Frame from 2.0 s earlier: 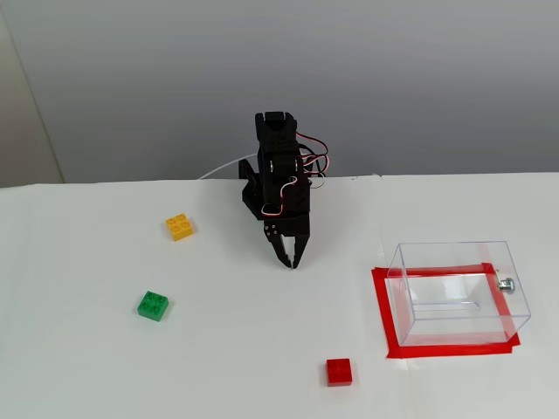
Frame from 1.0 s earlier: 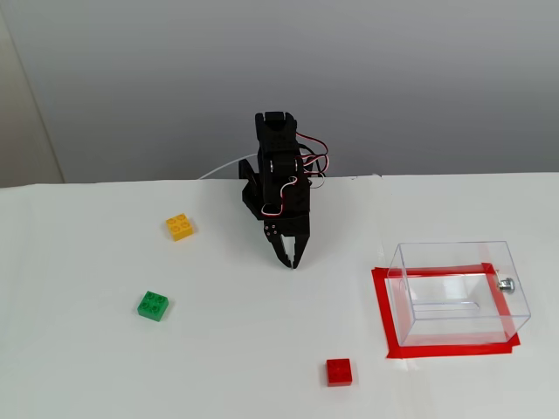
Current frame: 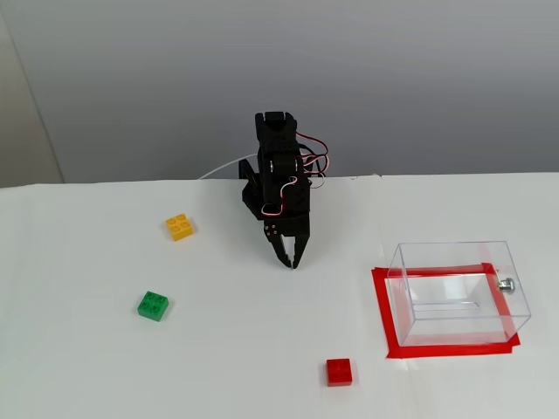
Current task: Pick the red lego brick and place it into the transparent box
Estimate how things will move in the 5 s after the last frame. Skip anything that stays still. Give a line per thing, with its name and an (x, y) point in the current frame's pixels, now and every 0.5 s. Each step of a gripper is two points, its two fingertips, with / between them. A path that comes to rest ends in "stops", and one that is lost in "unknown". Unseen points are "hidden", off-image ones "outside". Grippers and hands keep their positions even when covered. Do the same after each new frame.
gripper: (280, 278)/(280, 278) (280, 278)/(280, 278) (280, 278)/(280, 278) (282, 277)/(282, 277) (285, 283)/(285, 283) (291, 305)/(291, 305) (321, 324)/(321, 324) (336, 345)/(336, 345) (336, 359)/(336, 359) (341, 371)/(341, 371) (338, 373)/(370, 367)

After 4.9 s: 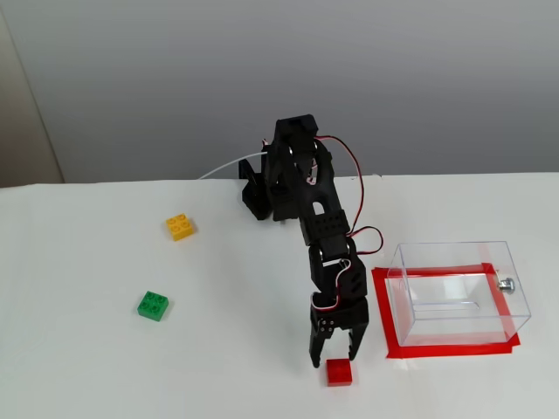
red lego brick: (339, 372) (339, 372) (339, 372) (339, 372) (341, 372) (348, 371) (352, 370) (339, 354) (334, 323) (371, 297) (423, 280)
gripper: (339, 373)/(367, 367) (338, 371)/(387, 361) (349, 376)/(399, 364) (355, 377)/(403, 364) (353, 384)/(401, 371) (353, 386)/(383, 378) (354, 386)/(371, 382) (343, 379)/(363, 375) (331, 346)/(353, 343) (372, 326)/(393, 320) (433, 300)/(449, 289)

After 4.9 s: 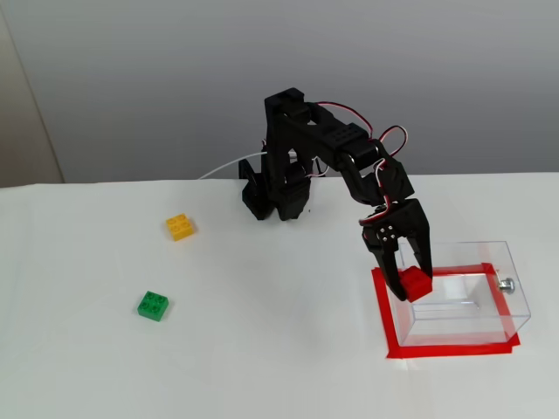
red lego brick: (415, 284) (454, 264) (465, 267) (471, 268) (461, 294) (471, 301) stops
gripper: (421, 306)/(439, 296) (458, 280)/(470, 267) (465, 279)/(474, 266) (473, 280)/(481, 267) (467, 278)/(481, 256) (467, 277)/(485, 249) (452, 280)/(452, 279) (400, 275)/(400, 275) (315, 267)/(315, 267) (285, 261)/(285, 261) (282, 270)/(282, 270)

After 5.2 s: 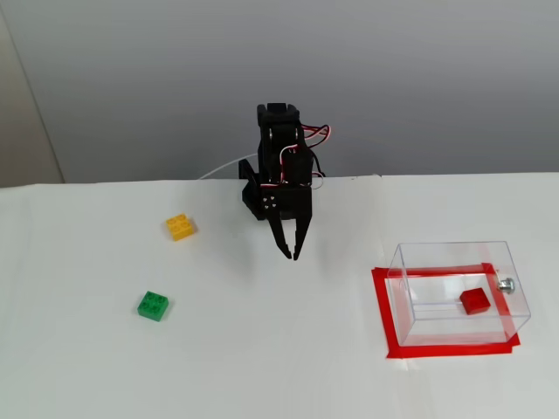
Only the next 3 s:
gripper: (282, 273)/(282, 273) (286, 280)/(286, 280) (281, 286)/(281, 286) (280, 285)/(280, 285) (279, 278)/(279, 278) stops

